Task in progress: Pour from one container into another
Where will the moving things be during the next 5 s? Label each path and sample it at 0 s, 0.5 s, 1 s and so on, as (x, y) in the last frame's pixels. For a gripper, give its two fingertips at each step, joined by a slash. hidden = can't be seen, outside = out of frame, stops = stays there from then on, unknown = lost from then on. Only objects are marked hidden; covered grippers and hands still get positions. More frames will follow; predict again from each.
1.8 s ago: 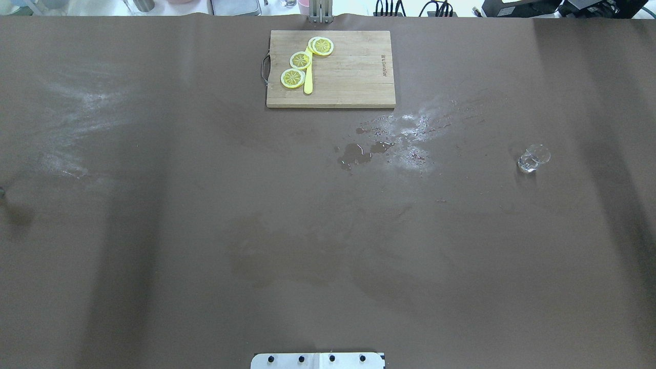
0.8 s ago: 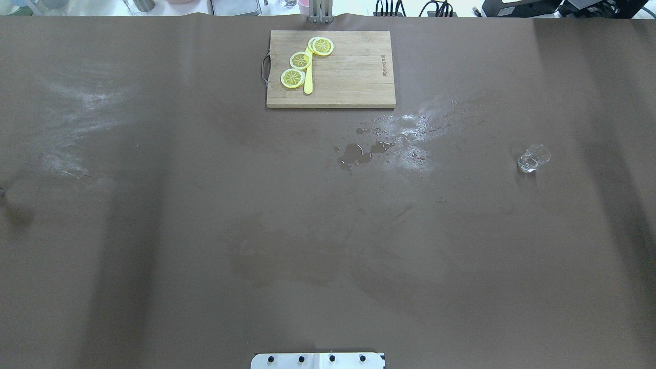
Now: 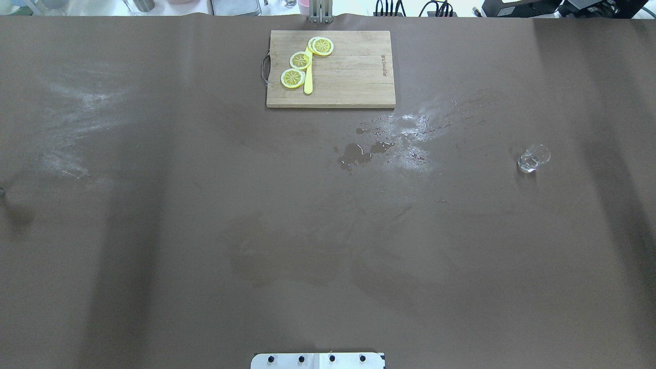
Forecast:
robot's right gripper: outside outside outside outside outside outside outside outside (651, 114)/outside (602, 127)/(621, 105) (585, 159)/(595, 129)

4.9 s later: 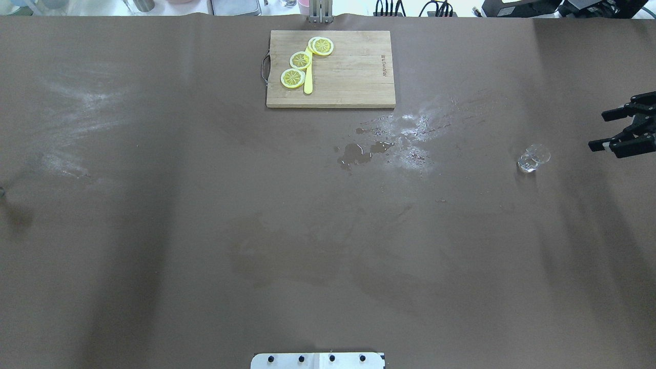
robot's right gripper: (589, 145)/(602, 118) (585, 181)/(589, 147) (583, 175)/(584, 140) (564, 166)/(566, 133) (548, 164)/(548, 132) (538, 169)/(538, 137) (532, 171)/(532, 138) (526, 168)/(526, 140) (524, 168)/(524, 144) (528, 164)/(528, 146) (530, 160)/(531, 143)

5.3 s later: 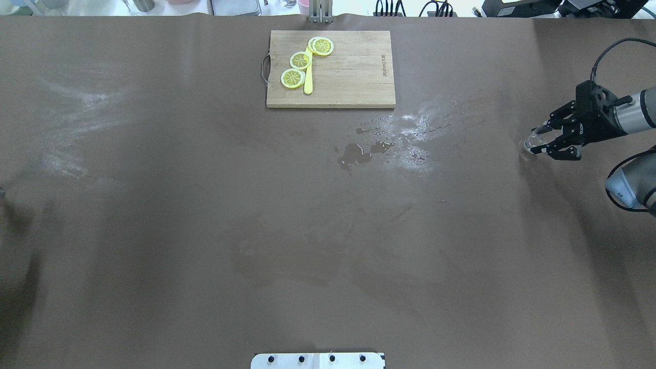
small clear glass cup: (538, 141) (517, 108) (492, 90) (479, 80) (473, 82) (465, 103) (461, 113) (467, 107) (472, 101) (480, 97) (486, 92)
steel jigger: (1, 192) (1, 192) (1, 192) (1, 192) (1, 192) (1, 192) hidden hidden hidden (14, 136) (99, 100)
robot's left gripper: outside outside outside outside outside outside outside outside outside (16, 136)/(26, 133) (108, 99)/(118, 98)
robot's right gripper: (531, 149)/(532, 133) (510, 118)/(511, 100) (484, 102)/(483, 83) (472, 94)/(470, 73) (465, 94)/(462, 72) (459, 120)/(454, 98) (457, 130)/(450, 108) (464, 121)/(458, 99) (466, 119)/(459, 96) (474, 113)/(467, 91) (478, 109)/(472, 86)

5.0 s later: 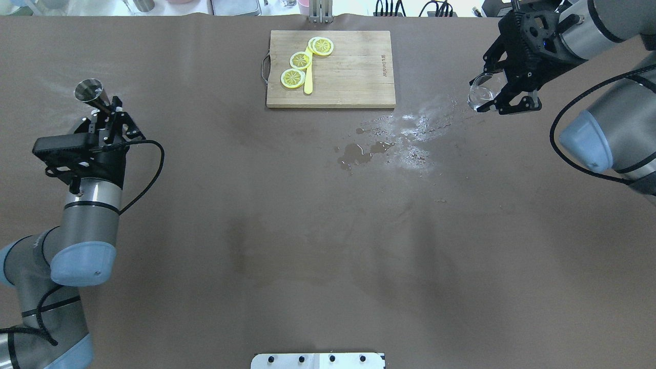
small clear glass cup: (486, 92) (482, 89) (476, 81) (465, 60) (452, 47) (439, 33) (414, 16) (379, 9) hidden hidden hidden
steel jigger: (98, 100) (170, 82) (245, 70) (307, 58) (323, 58) (336, 59) stops
robot's left gripper: (107, 99)/(117, 98) (177, 84)/(186, 83) (249, 77)/(259, 78) (308, 66)/(317, 68) (335, 66)/(344, 69) stops
robot's right gripper: (478, 109)/(472, 86) (476, 107)/(469, 84) (470, 99)/(463, 75) (460, 80)/(452, 56) (456, 72)/(446, 48) (441, 59)/(431, 36) (414, 28)/(405, 8) (386, 28)/(377, 8) (376, 28)/(367, 9) (374, 35)/(365, 16) (374, 42)/(364, 24)

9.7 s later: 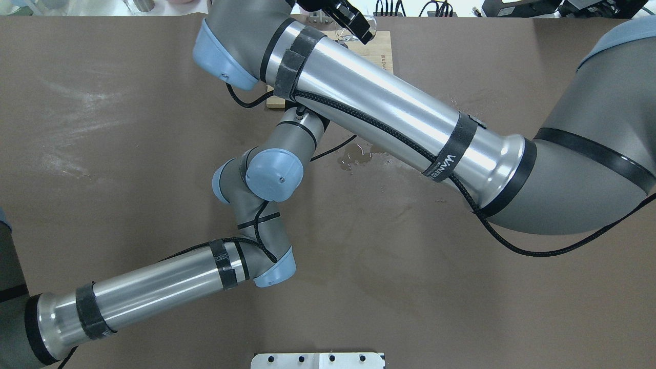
small clear glass cup: (358, 30) hidden hidden hidden (451, 34) (476, 67) (498, 97) (507, 121) (490, 154) (479, 166) (473, 173)
steel jigger: hidden hidden (326, 55) (311, 48) (284, 38) (190, 48) (87, 69) (24, 97) (15, 143) (17, 162) (27, 174)
robot's left gripper: (333, 66)/(342, 69) (332, 64)/(340, 67) (327, 64)/(335, 66) (322, 54)/(331, 57) (291, 45)/(299, 47) (197, 42)/(205, 43) (101, 68)/(110, 70) (41, 101)/(50, 101) (29, 145)/(37, 144) (26, 165)/(35, 163) (42, 175)/(50, 173)
robot's right gripper: (368, 40)/(353, 29) (371, 30)/(357, 17) (374, 16)/outside (404, 12)/outside (442, 45)/(437, 24) (474, 88)/(472, 67) (491, 110)/(490, 90) (500, 130)/(501, 111) (483, 162)/(483, 144) (468, 177)/(467, 159) (467, 181)/(467, 163)

